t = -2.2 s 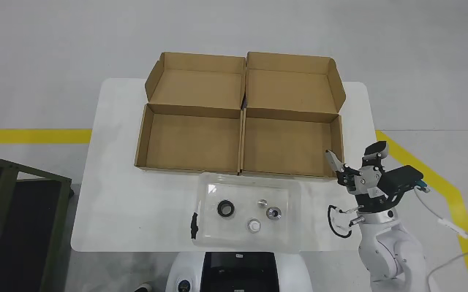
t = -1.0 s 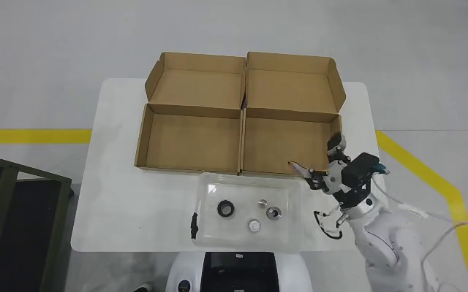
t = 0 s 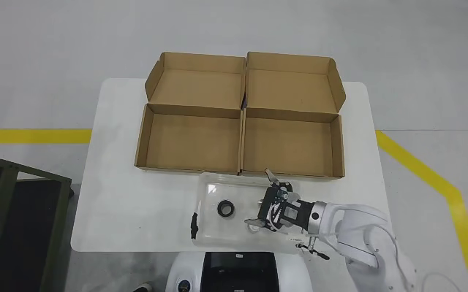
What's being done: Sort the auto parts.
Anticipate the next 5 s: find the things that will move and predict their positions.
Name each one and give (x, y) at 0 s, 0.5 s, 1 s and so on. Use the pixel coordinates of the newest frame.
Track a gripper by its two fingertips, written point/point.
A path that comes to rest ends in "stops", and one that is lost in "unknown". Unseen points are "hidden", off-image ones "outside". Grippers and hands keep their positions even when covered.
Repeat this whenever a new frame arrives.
clear bottle with white cap: (254, 225) (254, 225) (254, 225) (254, 225) (254, 225) (254, 225) (250, 221) (260, 191) (290, 172) (279, 163) (269, 152)
robot's right gripper: (245, 223)/(265, 172) (246, 225)/(264, 173) (252, 252)/(258, 195) (251, 240)/(254, 206) (251, 237)/(253, 211) (248, 232)/(249, 216) (243, 229)/(245, 211) (255, 198)/(260, 180) (287, 177)/(290, 161) (272, 171)/(279, 157) (263, 151)/(273, 141)

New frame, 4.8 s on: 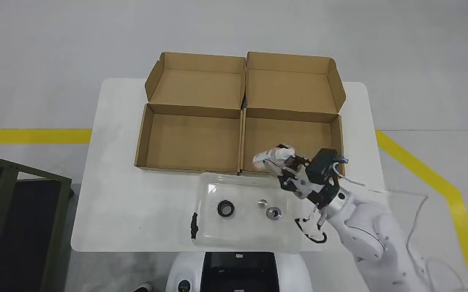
clear bottle with white cap: (273, 157) (264, 144) (263, 143) (262, 146) stops
robot's right gripper: (265, 159)/(275, 148) (257, 143)/(268, 136) (256, 141)/(266, 134) (254, 146)/(266, 138) (244, 157)/(276, 133) (245, 185)/(276, 142) (249, 236)/(262, 181) (257, 240)/(270, 188) (253, 234)/(268, 187) (253, 220)/(262, 192) (258, 208)/(262, 196)

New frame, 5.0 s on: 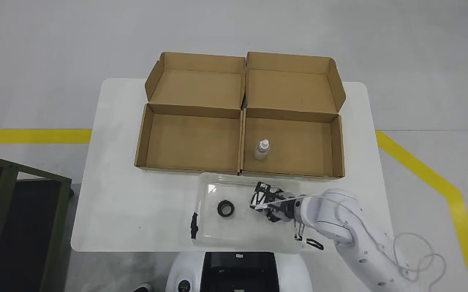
small metal fitting: hidden hidden (235, 202) (252, 181) (266, 169) (277, 164) (285, 159) (281, 156) stops
robot's right gripper: (258, 208)/(262, 196) (251, 206)/(253, 201) (235, 204)/(237, 198) (246, 182)/(249, 175) (275, 170)/(277, 163) (274, 158)/(277, 154) (284, 157)/(288, 154) (276, 154)/(280, 151) (277, 154)/(281, 151) (267, 161)/(290, 144) (260, 178)/(292, 143)

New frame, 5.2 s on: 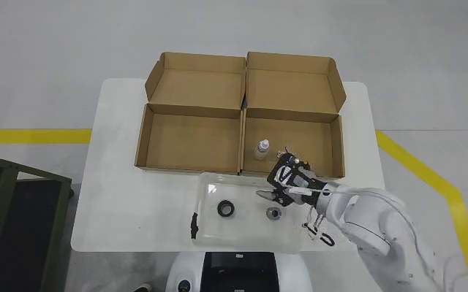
silver metal cylinder: (273, 213) hidden hidden hidden hidden hidden (246, 213) (235, 206) (233, 191) (250, 170) (255, 160)
robot's right gripper: (257, 195)/(286, 151) (256, 232)/(276, 181) (262, 240)/(274, 194) (266, 229)/(274, 199) (270, 224)/(276, 202) (267, 219)/(271, 207) (245, 219)/(249, 206) (227, 214)/(232, 199) (224, 198)/(229, 183) (248, 172)/(253, 159) (260, 161)/(265, 149)

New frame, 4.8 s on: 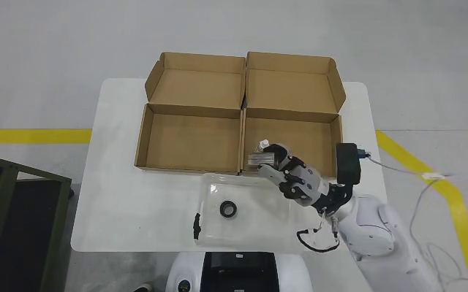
silver metal cylinder: (261, 160) (247, 161) (229, 161) (221, 158) (220, 156) (220, 157) (220, 159) (220, 160) hidden (220, 160) (220, 160)
robot's right gripper: (260, 164)/(264, 151) (243, 163)/(250, 152) (221, 160)/(229, 150) (214, 158)/(223, 149) (214, 156)/(222, 147) (213, 158)/(221, 149) (214, 160)/(221, 151) (205, 163)/(218, 147) (193, 169)/(205, 147) (197, 205)/(205, 176) (222, 220)/(228, 193)

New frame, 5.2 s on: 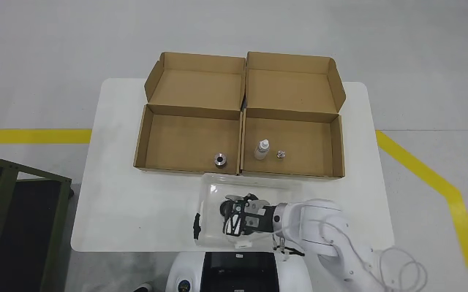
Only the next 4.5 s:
black cylindrical sleeve: (228, 210) (228, 210) (228, 210) (224, 206) (224, 203) (226, 198) (235, 187) (254, 171) (253, 163) (236, 161)
robot's right gripper: (225, 224)/(230, 196) (226, 226)/(232, 191) (223, 220)/(228, 193) (220, 217)/(224, 196) (220, 213)/(226, 193) (218, 212)/(225, 189) (227, 200)/(233, 176) (251, 181)/(258, 155) (253, 175)/(261, 150) (220, 173)/(230, 152)

